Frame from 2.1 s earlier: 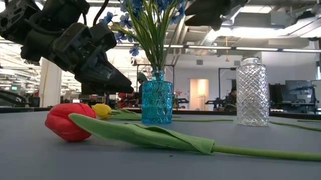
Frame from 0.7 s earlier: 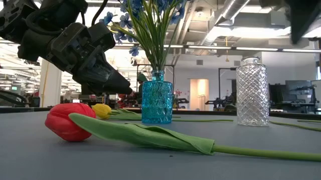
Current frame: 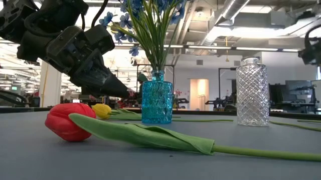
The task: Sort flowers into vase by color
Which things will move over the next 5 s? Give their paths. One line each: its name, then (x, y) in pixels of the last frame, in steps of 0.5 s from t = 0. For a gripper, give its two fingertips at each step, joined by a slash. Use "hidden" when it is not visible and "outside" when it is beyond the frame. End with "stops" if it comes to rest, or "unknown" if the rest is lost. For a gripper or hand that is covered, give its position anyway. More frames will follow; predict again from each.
small red tulip: (276, 122) (276, 122) (268, 114) (248, 95) (245, 98) (263, 119) stops
dark tulip: (316, 121) (314, 121) (308, 102) (300, 53) (300, 13) (269, 9) (246, 7) (237, 6) (216, 11) (194, 9) (168, 8)
robot's left gripper: (128, 95)/(125, 92) (128, 95)/(125, 91) (129, 95)/(127, 91) (129, 95)/(127, 91) (129, 95)/(127, 91) (129, 95)/(127, 91) (128, 96)/(126, 91) (116, 96)/(111, 86) outside outside outside
robot's right gripper: outside outside outside (265, 43)/(266, 43) outside outside outside (231, 17)/(230, 16) outside outside outside

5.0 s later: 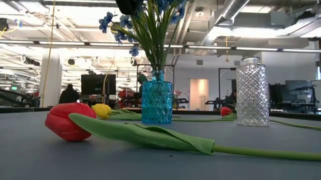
dark tulip: (168, 8) (156, 10) (150, 15) (150, 18) hidden hidden hidden (95, 12) (131, 15) (145, 17) (151, 20)
robot's left gripper: outside outside outside outside outside outside outside outside outside outside (152, 3)/(152, 3)
robot's right gripper: outside outside outside outside outside outside outside (263, 9)/(250, 4) (251, 26)/(244, 23) (251, 30)/(244, 27) (251, 30)/(244, 27)

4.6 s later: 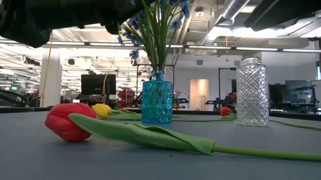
dark tulip: (148, 17) (152, 21) (155, 25) (157, 31) (159, 37) (160, 42) (160, 45) stops
bunch of blue flowers: (153, 37) (156, 37) (158, 37) (159, 37) (161, 37) (161, 37) (156, 37) stops
robot's left gripper: outside (153, 8)/(153, 8) (156, 26)/(156, 26) (156, 48)/(156, 48) (157, 53)/(157, 53) (157, 63)/(158, 57) (138, 61)/(137, 55) (95, 73)/(90, 66) (92, 56)/(83, 51) (90, 36)/(78, 27) (90, 35)/(77, 25)
robot's right gripper: (251, 30)/(244, 27) (251, 30)/(244, 27) (248, 32)/(242, 28) (244, 34)/(239, 29) (243, 27)/(238, 25) (250, 21)/(241, 23) (259, 14)/(245, 23) outside outside/(217, 40) (238, 117)/(226, 121) outside/(245, 169)

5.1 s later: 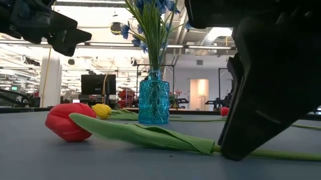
large red tulip: (155, 136) (207, 53) (246, 5) (246, 9) (238, 11) (238, 16) (241, 41) (242, 52) stops
robot's left gripper: (89, 35)/(76, 26) (89, 37)/(75, 28) (86, 45)/(71, 36) (89, 41)/(75, 33) (89, 40)/(76, 32) (87, 43)/(73, 35) (85, 42)/(70, 33) (85, 43)/(70, 34) (90, 60)/(82, 55) (115, 80)/(115, 79) (124, 101)/(124, 101)
robot's right gripper: outside/(247, 175) (248, 100)/(248, 100) outside outside outside outside outside/(237, 3) outside outside outside outside

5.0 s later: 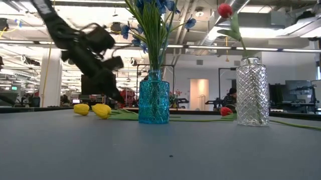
yellow tulip: (120, 112) (120, 112) (106, 103) (99, 44) hidden hidden hidden hidden hidden hidden hidden
robot's left gripper: (124, 101)/(124, 101) (128, 116)/(129, 119) (119, 104)/(119, 104) (113, 40)/(113, 40) outside outside outside outside outside outside outside

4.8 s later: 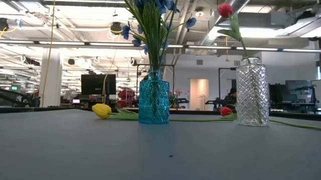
yellow tulip: hidden hidden hidden (241, 7) (243, 12) (245, 20) (235, 30) (239, 32) stops
robot's right gripper: outside outside outside outside outside outside outside/(229, 6) outside outside outside outside

